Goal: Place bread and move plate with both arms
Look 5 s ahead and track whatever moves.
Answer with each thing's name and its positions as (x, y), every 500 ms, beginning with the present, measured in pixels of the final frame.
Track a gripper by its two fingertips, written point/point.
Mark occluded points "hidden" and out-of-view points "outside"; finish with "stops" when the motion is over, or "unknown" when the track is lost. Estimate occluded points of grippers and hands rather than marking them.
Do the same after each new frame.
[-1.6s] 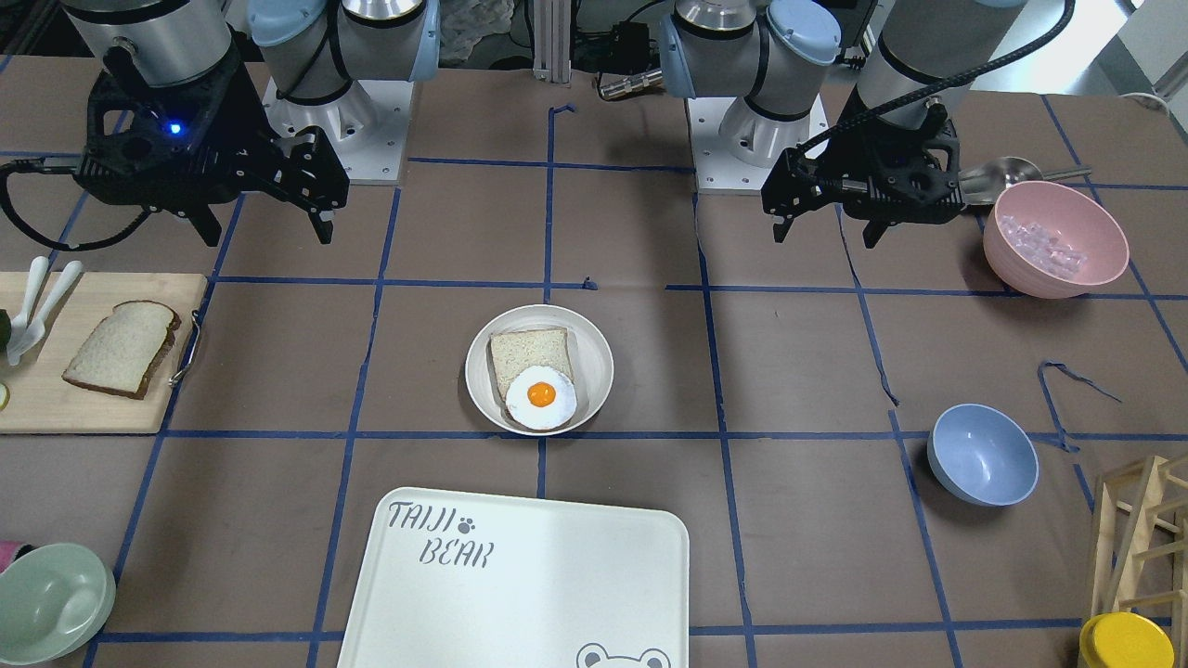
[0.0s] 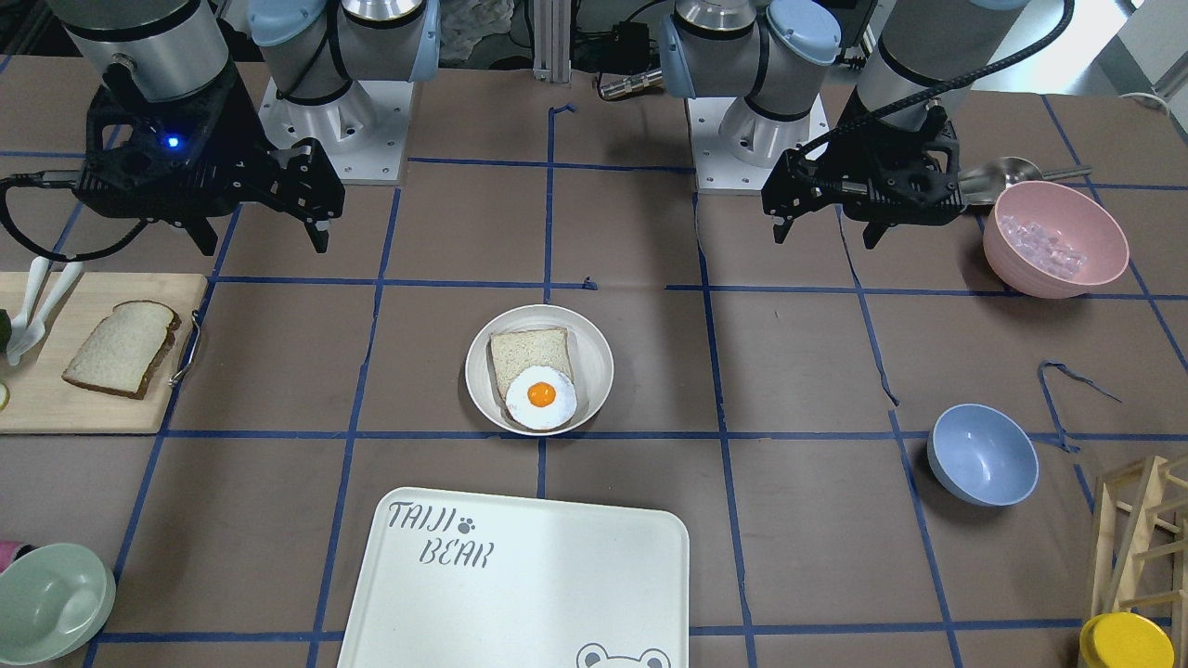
robot's right gripper: (318, 246)/(216, 248) (251, 269)/(147, 266) (151, 323)/(56, 304) (161, 364)/(82, 346) (176, 369)/(112, 355) (174, 360)/(140, 353) (166, 356)/(142, 350) (163, 351)/(158, 350) (154, 346)/(150, 345) (140, 334)/(136, 333) (111, 332)/(107, 332)

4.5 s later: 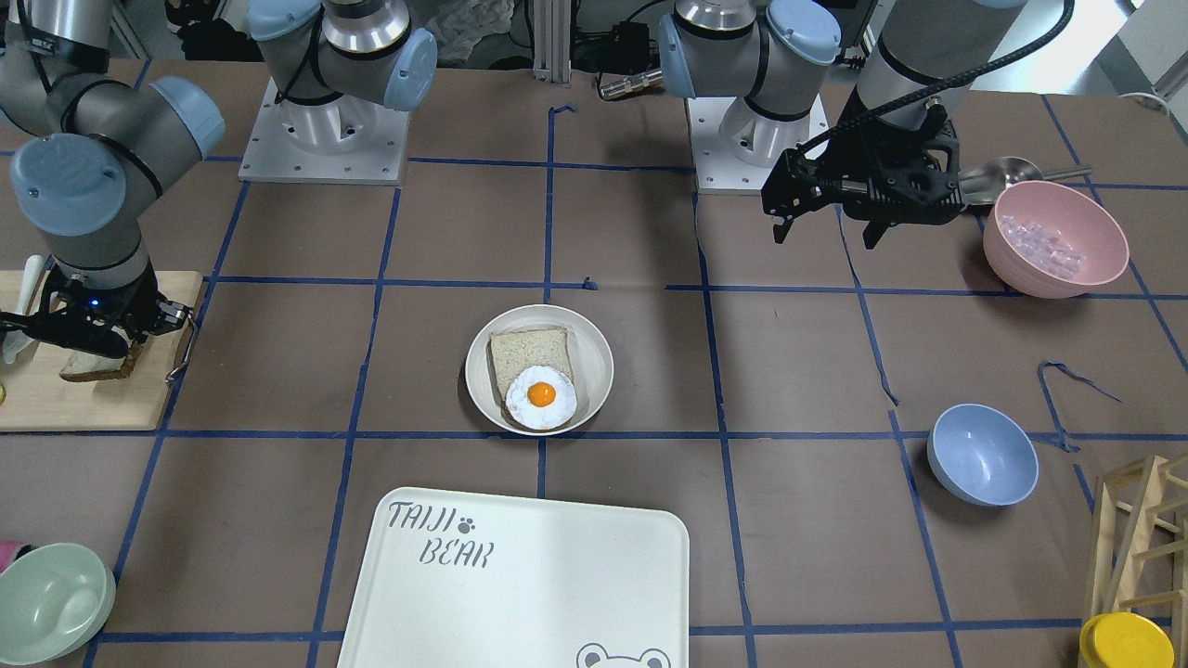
brown-crusted bread slice: (108, 345) (126, 361) (144, 378) (270, 378) (436, 372) (527, 370) stops
robot's left gripper: (861, 245)/(780, 240) (860, 245)/(780, 240) (860, 245)/(779, 240) (860, 245)/(780, 240) (862, 244)/(781, 240) (863, 244)/(782, 240) (865, 244)/(783, 240) (864, 244)/(783, 240) (863, 248)/(782, 244) (867, 255)/(786, 252) (834, 278)/(759, 278)
robot's right gripper: (138, 334)/(134, 333) (110, 332)/(107, 331) (206, 358)/(202, 358) (373, 373)/(369, 373) (522, 346)/(519, 346) (560, 350)/(557, 350) (558, 353)/(554, 353) (566, 363)/(523, 364) (431, 351)/(338, 356) (335, 300)/(226, 305) (310, 291)/(200, 294)

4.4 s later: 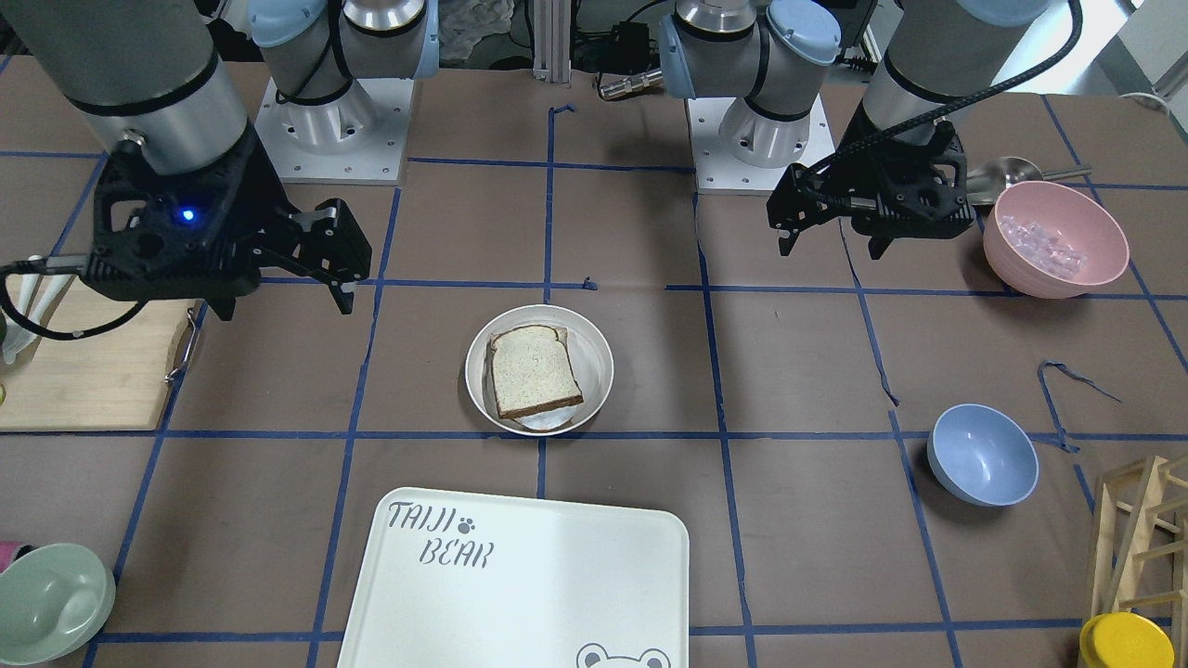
brown-crusted bread slice: (533, 373) (533, 373) (533, 373) (533, 373) (533, 373) (533, 374) (533, 378) (533, 382) (536, 419) (539, 460) (526, 507)
white round plate: (538, 369) (538, 369) (538, 369) (538, 369) (538, 369) (539, 370) (540, 373) (542, 376) (550, 412) (559, 450) (552, 493)
pale square bread slice: (531, 366) (531, 366) (531, 366) (531, 366) (531, 366) (531, 366) (534, 368) (536, 371) (545, 406) (555, 445) (547, 488)
fried egg: (540, 397) (540, 397) (540, 397) (540, 397) (540, 397) (541, 398) (543, 403) (546, 408) (554, 447) (563, 490) (555, 534)
robot's left gripper: (865, 256)/(784, 252) (849, 270)/(771, 268) (764, 325)/(692, 324) (691, 364)/(630, 360) (654, 382)/(596, 377) (638, 386)/(590, 381) (615, 385)/(604, 384) (612, 382)/(607, 381) (642, 388)/(638, 388) (656, 437)/(652, 436) (630, 535)/(627, 535)
robot's right gripper: (346, 307)/(239, 313) (311, 293)/(200, 296) (316, 281)/(208, 284) stops

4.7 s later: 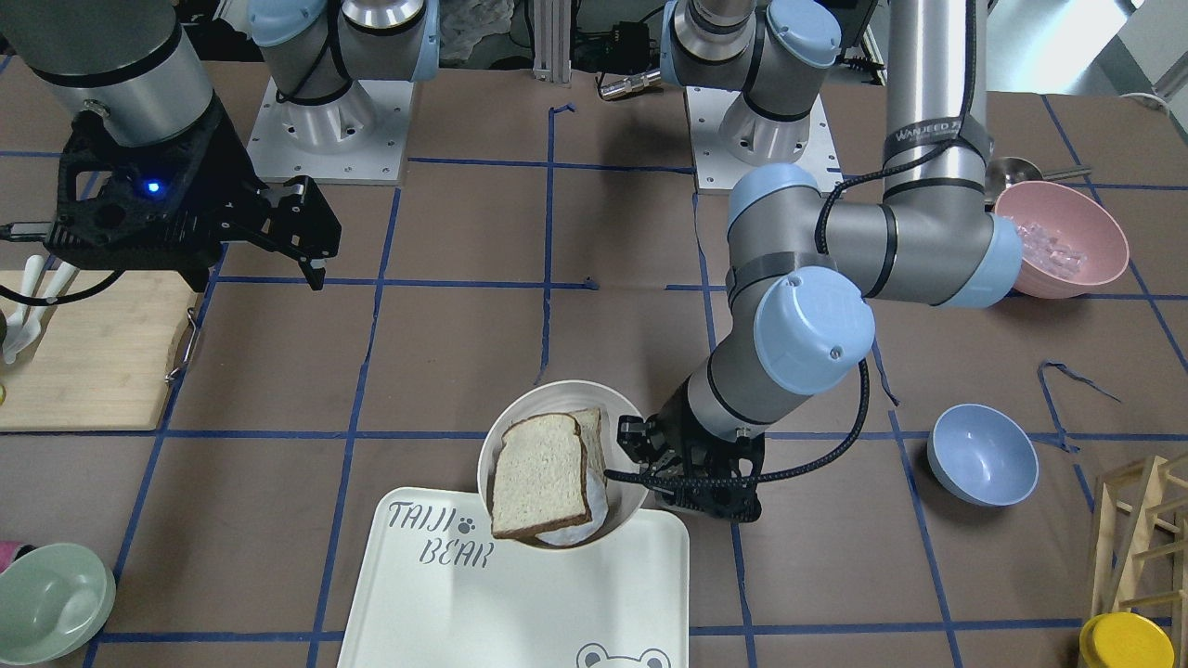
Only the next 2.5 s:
brown-crusted bread slice: (540, 475) (518, 524) (495, 574) (472, 623) stops
white round plate: (562, 464) (546, 509) (529, 554) (512, 600) stops
pale square bread slice: (559, 458) (540, 504) (522, 550) (503, 596) stops
fried egg: (566, 505) (549, 551) (532, 596) (514, 642) stops
robot's left gripper: (649, 468)/(645, 467) (623, 568)/(620, 567) (606, 624)/(601, 623) (615, 633)/(592, 627) (711, 603)/(637, 592) (816, 490)/(730, 485)

